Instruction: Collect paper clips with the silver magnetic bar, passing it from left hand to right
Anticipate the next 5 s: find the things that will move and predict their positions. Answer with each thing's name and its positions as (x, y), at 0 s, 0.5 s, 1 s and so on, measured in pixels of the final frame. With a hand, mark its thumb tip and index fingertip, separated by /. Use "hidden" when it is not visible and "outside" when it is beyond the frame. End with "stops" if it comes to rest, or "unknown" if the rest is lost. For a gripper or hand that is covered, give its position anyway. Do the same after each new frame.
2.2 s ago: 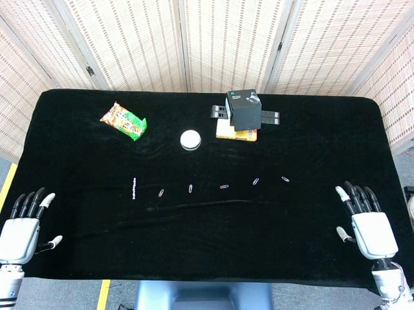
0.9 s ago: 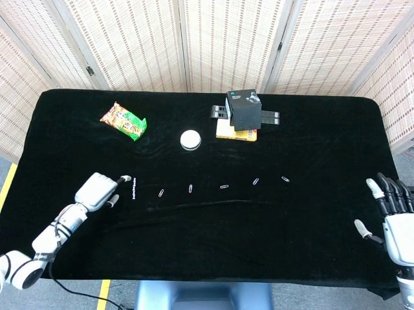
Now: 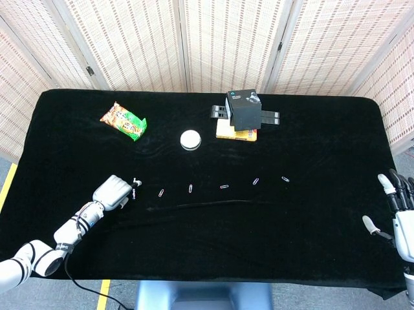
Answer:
silver magnetic bar: (134, 189) (130, 189) (125, 192) (123, 195) (123, 195) (123, 195) (123, 195) (122, 194) (118, 194) (117, 189) (127, 186)
left robot hand: (127, 199)/(140, 183) (120, 199)/(132, 184) (111, 201)/(121, 186) (113, 206)/(121, 186) (118, 207)/(124, 184) (119, 202)/(125, 185) (120, 199)/(125, 187) (120, 198)/(124, 187) (116, 198)/(120, 187) (115, 193)/(118, 183) (124, 190)/(128, 179)

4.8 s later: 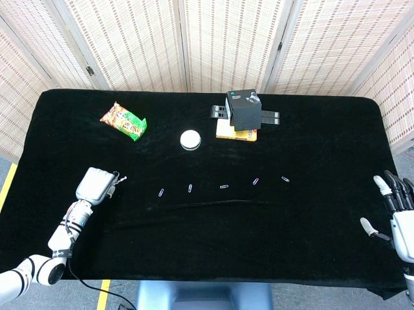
silver magnetic bar: (117, 182) (142, 191) (153, 193) (156, 194) (168, 204) (192, 211) (208, 216) stops
paper clip: (161, 192) (161, 192) (161, 192) (160, 192) (172, 203) (196, 211) (212, 216) stops
left robot hand: (115, 187)/(118, 176) (139, 196)/(143, 185) (151, 197)/(156, 187) (153, 198)/(160, 187) (165, 208)/(172, 197) (188, 216)/(196, 204) (204, 219)/(213, 208) (204, 219)/(220, 202) (171, 214)/(193, 182) (104, 201)/(110, 163) (48, 203)/(36, 164)
right robot hand: (362, 219)/(375, 177) (365, 220)/(382, 178) (371, 220)/(390, 177) (373, 220)/(392, 177) (375, 220)/(396, 177) outside outside outside outside (342, 220)/(347, 191) (271, 209)/(265, 197)

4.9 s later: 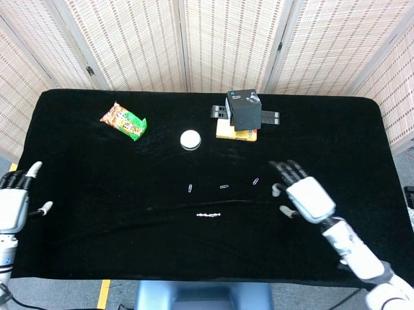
silver magnetic bar: (208, 215) (208, 215) (208, 215) (208, 215) (208, 215) (209, 214) (213, 207) (223, 194) (247, 181) (254, 177) (249, 179)
paper clip: (212, 216) (212, 216) hidden hidden hidden hidden hidden hidden (251, 182) (258, 178) (253, 179)
left robot hand: (51, 203)/(41, 163) (38, 205)/(19, 167) (27, 205)/(4, 166) (23, 205)/(1, 167) (15, 203)/(0, 166) (9, 201)/(0, 164) stops
right robot hand: (281, 207)/(275, 194) (234, 218)/(226, 207) (212, 219)/(206, 211) (210, 218)/(205, 211) (209, 218)/(205, 212) (209, 217)/(206, 211) (213, 211)/(210, 204) (223, 198)/(221, 191) (246, 184)/(246, 178) (253, 180)/(253, 175) (248, 182)/(248, 176)

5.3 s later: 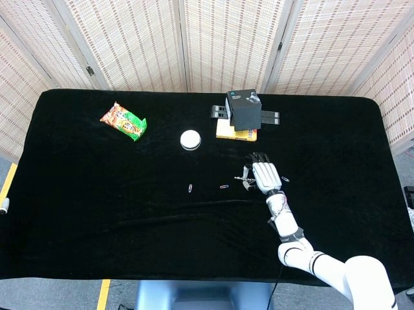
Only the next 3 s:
silver magnetic bar: (246, 180) (265, 171) (285, 173) (280, 176) (280, 180) (289, 198) (293, 220)
paper clip: (250, 180) (269, 172) (289, 174) (284, 177) (284, 181) (292, 198) (297, 220)
paper clip: (252, 181) (272, 173) (291, 176) (287, 178) (286, 182) (295, 200) (299, 220)
paper clip: (285, 179) hidden hidden (285, 179) (285, 182) (294, 199) (298, 220)
left robot hand: (8, 199)/(0, 163) (9, 199)/(0, 163) (18, 198)/(2, 166) (15, 197)/(0, 165) (15, 197)/(1, 165) (19, 198)/(3, 166) (19, 200)/(3, 167)
right robot hand: (245, 183)/(245, 177) (264, 174)/(265, 169) (283, 176)/(284, 170) (278, 179)/(279, 173) (277, 183)/(279, 177) (287, 201)/(288, 195) (293, 222)/(293, 216)

